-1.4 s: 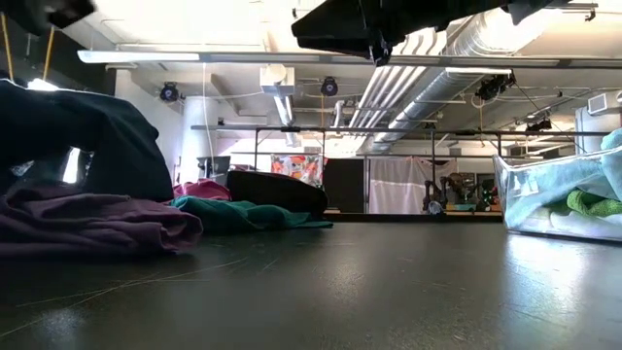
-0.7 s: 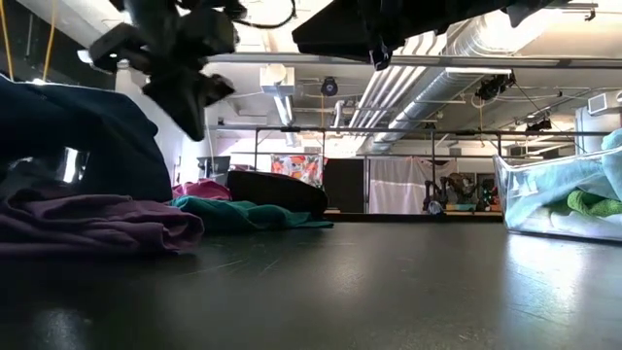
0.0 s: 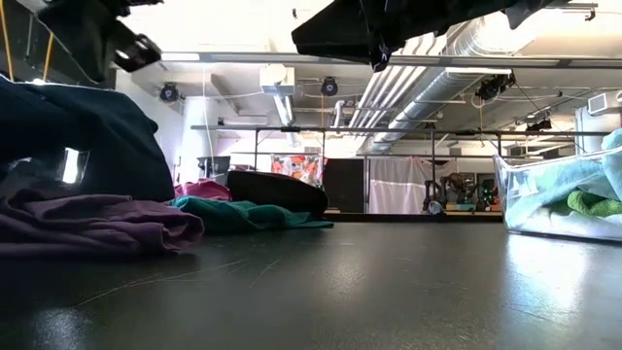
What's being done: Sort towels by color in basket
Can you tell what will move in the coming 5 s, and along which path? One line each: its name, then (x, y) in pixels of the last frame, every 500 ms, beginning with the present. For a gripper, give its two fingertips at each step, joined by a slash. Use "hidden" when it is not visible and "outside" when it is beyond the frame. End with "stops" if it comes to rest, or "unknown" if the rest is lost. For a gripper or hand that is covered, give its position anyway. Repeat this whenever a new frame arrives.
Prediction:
dark blue towel: (83, 139) (58, 114) (34, 88) (10, 63) hidden hidden hidden (4, 163) (4, 163) (11, 174) (27, 165)
clear plastic basket: (68, 180) (52, 178) (37, 177) (21, 175) (21, 175) (21, 175) (21, 175) (21, 175) (21, 175) (26, 176) (49, 177)
left gripper: (96, 83)/(102, 81) (65, 75)/(71, 73) (33, 66)/(39, 64) (2, 58)/(8, 56) outside outside outside outside outside (2, 165)/(8, 165) (29, 160)/(37, 160)

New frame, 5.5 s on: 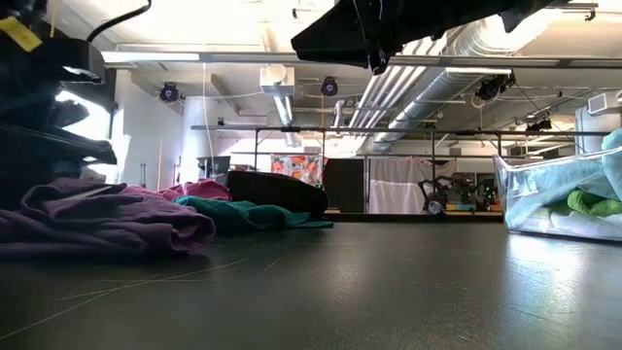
dark blue towel: (41, 160) (47, 153) (49, 148) stops
teal towel: (243, 215) (243, 215) (243, 215) (243, 215) (254, 215) (338, 183) (476, 121) (535, 99) (444, 82) (308, 86) (299, 117)
left gripper: (56, 156)/(64, 154) (80, 120)/(88, 118) (153, 49)/(157, 46) (191, 78)/(194, 72) (187, 88)/(190, 83) (179, 102)/(183, 97) (171, 117)/(175, 112) (170, 121)/(175, 116) (189, 90)/(192, 84) (225, 50)/(228, 38) (264, 68)/(269, 49)
right gripper: (291, 41)/(298, 58) (292, 43)/(299, 60) (287, 56)/(295, 72) (251, 155)/(261, 161) (240, 203)/(253, 207) (324, 169)/(332, 172) (454, 99)/(462, 102) (517, 69)/(524, 73) (433, 40)/(439, 45) (313, 33)/(316, 41) (300, 52)/(303, 59)

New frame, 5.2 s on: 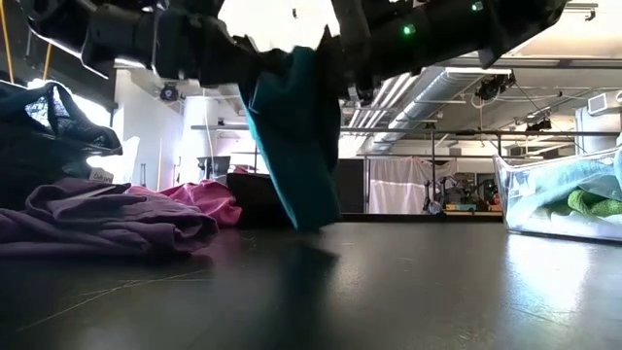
dark blue towel: (49, 148) (49, 148) (49, 148) (42, 143) (43, 165) (41, 169) (39, 161) (38, 160) (37, 159) (35, 173) (64, 189)
clear plastic basket: (63, 178) (63, 178) (63, 178) (63, 178) (63, 178) (60, 178) (60, 178) (60, 178) (60, 178) (60, 178) (83, 178)
teal towel: (294, 131) (286, 119) (230, 87) (56, 33) (31, 105) (41, 89) (34, 63) (24, 62) (14, 60) (31, 115) (60, 122)
purple towel: (109, 222) (109, 222) (109, 222) (109, 222) (109, 222) (109, 222) (109, 222) (109, 222) (109, 222) (109, 222) (160, 224)
left gripper: (282, 76)/(288, 54) (272, 84)/(274, 72) (219, 58)/(221, 49) (49, 22)/(56, 18) (34, 112)/(42, 109) (37, 73)/(45, 70) (21, 41)/(29, 39) (12, 52)/(18, 50) (2, 63)/(8, 60) (24, 126)/(33, 124) (86, 126)/(97, 122)
right gripper: (294, 60)/(296, 68) (278, 47)/(281, 58) (295, 25)/(298, 49) (300, 28)/(302, 53) (300, 32)/(302, 55) (299, 31)/(301, 54) (299, 31)/(301, 54) (298, 31)/(300, 54) stops

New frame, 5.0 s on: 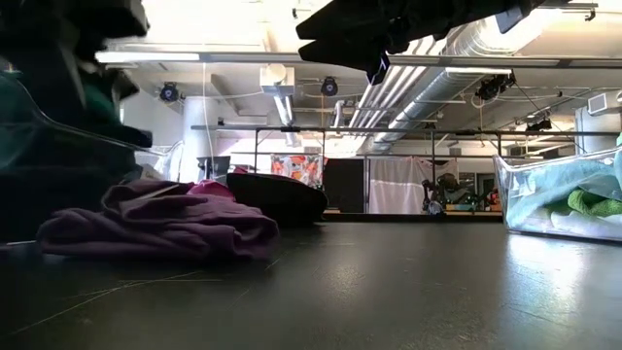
dark blue towel: (64, 189) (64, 190) (64, 190) (64, 191) (64, 192) (64, 193) (64, 193) (58, 193) (56, 193) (49, 194) (41, 194)
clear plastic basket: (83, 178) (83, 178) (83, 178) (83, 178) (83, 178) (83, 178) (83, 178) (75, 178) (73, 178) (66, 179) (58, 180)
teal towel: (60, 122) (61, 128) (62, 134) (69, 116) (70, 128) (69, 126) (70, 130) (67, 131) (66, 130) (58, 136) (49, 143)
left gripper: (86, 126)/(97, 122) (82, 136)/(101, 132) (78, 145)/(105, 141) (97, 87)/(111, 83) (82, 110)/(91, 107) (87, 114)/(96, 110) (89, 124)/(98, 121) (68, 132)/(77, 129) (100, 116)/(108, 112) (112, 95)/(119, 90) (116, 73)/(122, 69)
right gripper: (294, 28)/(297, 52) (295, 35)/(299, 57) (296, 42)/(301, 62) (296, 43)/(301, 62) (296, 44)/(301, 62) (296, 44)/(301, 62) (296, 44)/(301, 62) (296, 45)/(301, 63) (296, 45)/(301, 63) (296, 47)/(301, 66) (295, 49)/(300, 68)

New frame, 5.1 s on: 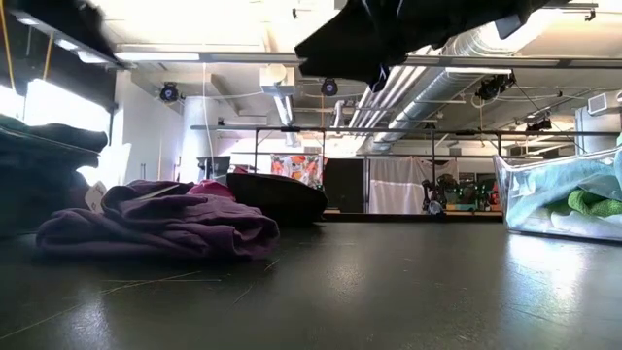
black towel: (275, 198) (275, 198) (275, 198) (275, 198) (274, 199) (274, 200) (273, 200) (273, 193) (273, 186) (273, 179) (271, 177)
left gripper: (117, 68)/(122, 64) (182, 77)/(186, 70) (202, 84)/(205, 73) (200, 90)/(203, 78) (196, 96)/(200, 85) (193, 103)/(197, 92) (190, 109)/(194, 99) (214, 113)/(215, 98) (239, 117)/(237, 97) (264, 122)/(258, 95) (266, 124)/(262, 101)
right gripper: (294, 50)/(299, 69) (254, 99)/(260, 119) (203, 152)/(211, 164) (249, 149)/(255, 153) (267, 155)/(273, 159) (271, 168)/(277, 173) (276, 181)/(282, 187) (269, 163)/(274, 169) (262, 146)/(266, 152) (255, 128)/(258, 135) (247, 126)/(250, 133)

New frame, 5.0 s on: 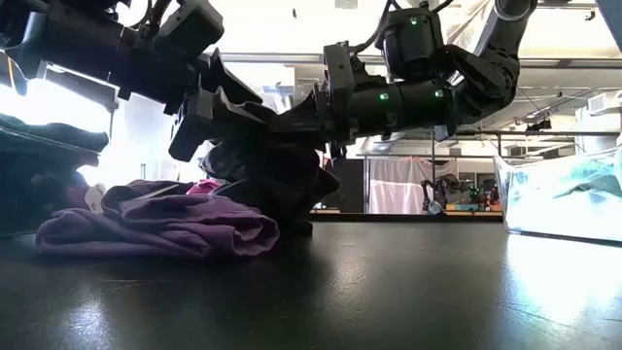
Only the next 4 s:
black towel: (271, 177) (271, 170) (271, 152) (272, 154) (272, 154) (266, 151) stops
left gripper: (266, 124)/(262, 101) (245, 103)/(235, 76) (227, 60)/(222, 45) (205, 35)/(208, 29) (234, 48)/(237, 42) (290, 78)/(286, 56) (276, 80)/(272, 66) (270, 89)/(269, 76) (264, 97)/(265, 86)
right gripper: (247, 126)/(250, 133) (249, 120)/(252, 126) (248, 60)/(250, 67) (270, 77)/(272, 84) (267, 78)/(269, 85) (260, 56)/(261, 64) (257, 58)/(258, 66) (260, 48)/(261, 68) (263, 38)/(264, 70)

